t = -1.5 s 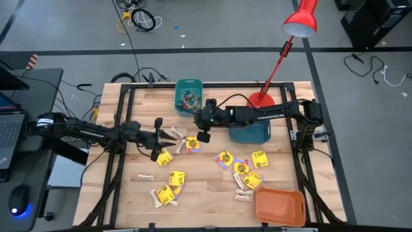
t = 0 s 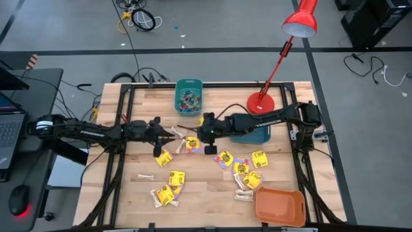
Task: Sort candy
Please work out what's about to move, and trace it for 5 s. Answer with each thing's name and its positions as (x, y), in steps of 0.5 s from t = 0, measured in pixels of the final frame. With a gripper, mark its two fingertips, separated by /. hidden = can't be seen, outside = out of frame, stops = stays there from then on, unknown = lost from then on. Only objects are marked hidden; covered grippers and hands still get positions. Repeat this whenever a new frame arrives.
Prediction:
robot's left gripper: (175, 136)/(175, 140) (178, 134)/(178, 138) (176, 140)/(175, 144) (177, 137)/(176, 141) (175, 141)/(175, 144) (175, 145)/(175, 151) (177, 144)/(178, 151) (177, 144)/(179, 150) (178, 145)/(180, 151) (178, 145)/(181, 151) (179, 148)/(180, 151)
robot's right gripper: (198, 138)/(198, 134) (197, 145)/(197, 138) (198, 150)/(198, 143) (199, 150)/(198, 143) (198, 150)/(198, 143) (198, 146)/(198, 139) (197, 145)/(198, 138) (196, 144)/(197, 137) stops

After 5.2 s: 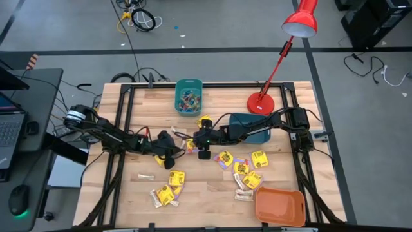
white wrapped candy stick: (181, 146) (186, 147) (191, 148) (191, 149) (192, 150) (193, 151) (194, 144) hidden hidden hidden (239, 132)
robot's left gripper: (180, 151)/(180, 151) (184, 152)/(184, 152) (188, 151)/(188, 152) (189, 152)/(189, 153) (189, 152)/(189, 153) (189, 149)/(189, 155) (187, 151)/(187, 157) (189, 150)/(189, 157) (189, 142)/(189, 149) (180, 136)/(181, 143) (176, 133)/(178, 140)
robot's right gripper: (194, 142)/(195, 135) (192, 141)/(192, 133) (192, 148)/(190, 141) (193, 150)/(190, 144) (192, 148)/(192, 147) (192, 146)/(192, 146) (209, 130)/(209, 130) (241, 122)/(241, 122) (248, 132)/(248, 132) (245, 130)/(245, 130) (242, 130)/(243, 126)

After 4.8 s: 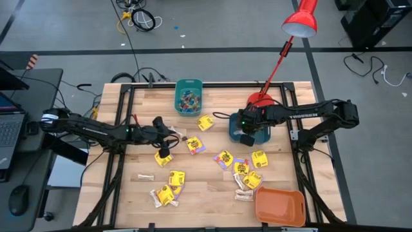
white wrapped candy stick: (177, 133) (177, 133) (176, 132) (176, 132) (176, 132) (176, 132) (184, 128) (186, 128) (186, 130) (190, 132) (192, 131)
robot's left gripper: (176, 133)/(178, 140) (175, 129)/(176, 136) (175, 129)/(176, 136) (175, 129)/(176, 136) (175, 131)/(175, 135) (175, 131)/(175, 134) (180, 128)/(180, 130) (186, 130)/(187, 133) (186, 129)/(186, 133) (189, 134)/(189, 138) (192, 129)/(192, 133)
robot's right gripper: (244, 130)/(245, 127) (238, 129)/(239, 125) (237, 129)/(238, 125) (235, 128)/(237, 124) (235, 128)/(237, 124) (231, 127)/(232, 123) (213, 130)/(214, 125) (209, 130)/(210, 125) (206, 133)/(206, 127) (200, 139)/(200, 129) (198, 138)/(198, 128)

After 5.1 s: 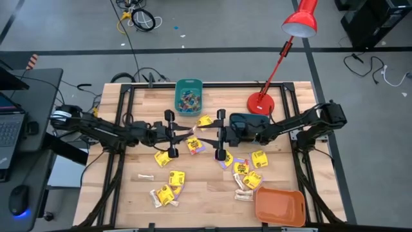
white wrapped candy stick: (192, 130) (197, 130) (199, 130) (200, 130) (200, 130) (200, 127) (208, 122) (229, 119) (244, 121) (247, 127) (245, 128)
robot's left gripper: (192, 129)/(193, 133) (199, 129)/(199, 133) (199, 129)/(200, 133) (199, 129)/(200, 133) (200, 129)/(200, 134) (199, 127)/(201, 135) (199, 124)/(201, 136) (198, 123)/(201, 135) (198, 122)/(201, 134) stops
robot's right gripper: (198, 137)/(198, 127) (197, 135)/(198, 124) (198, 133)/(198, 125) (198, 130)/(198, 128) (198, 129)/(198, 129) (198, 129)/(198, 129) (204, 113)/(204, 113) (226, 109)/(226, 109) (243, 113)/(243, 113) (246, 118)/(246, 118) (245, 120)/(247, 118)

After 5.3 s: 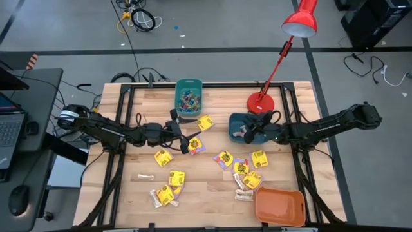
robot's left gripper: (197, 120)/(201, 132) (189, 127)/(190, 138) (182, 135)/(181, 146) (182, 133)/(182, 143) (180, 133)/(181, 143) (182, 133)/(183, 143) (181, 134)/(182, 143) (181, 136)/(182, 142) (181, 138)/(182, 140) (183, 139)/(183, 139) (181, 136)/(181, 136)
robot's right gripper: (242, 119)/(245, 117) (236, 116)/(239, 112) (234, 116)/(237, 113) stops

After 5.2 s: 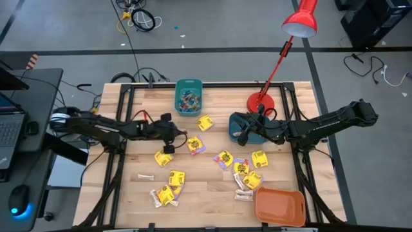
small dark wrapped candy: (185, 132) (191, 116) (187, 102) (186, 99) (185, 102) stops
robot's left gripper: (181, 133)/(182, 134) (184, 118)/(184, 119) (183, 102)/(183, 103) (182, 100)/(182, 100) (180, 103)/(180, 104) (180, 103)/(180, 104) (180, 102)/(181, 105) (185, 104)/(186, 108) (183, 130)/(182, 135) (182, 132)/(181, 136) (180, 132)/(180, 136)
robot's right gripper: (233, 117)/(235, 114) (232, 117)/(235, 114) (232, 117)/(235, 114) (232, 117)/(235, 114) (232, 117)/(235, 114) (232, 117)/(235, 114) (232, 117)/(235, 114) (231, 119)/(234, 115) (218, 121)/(220, 117) (198, 137)/(200, 132) (196, 149)/(197, 143)

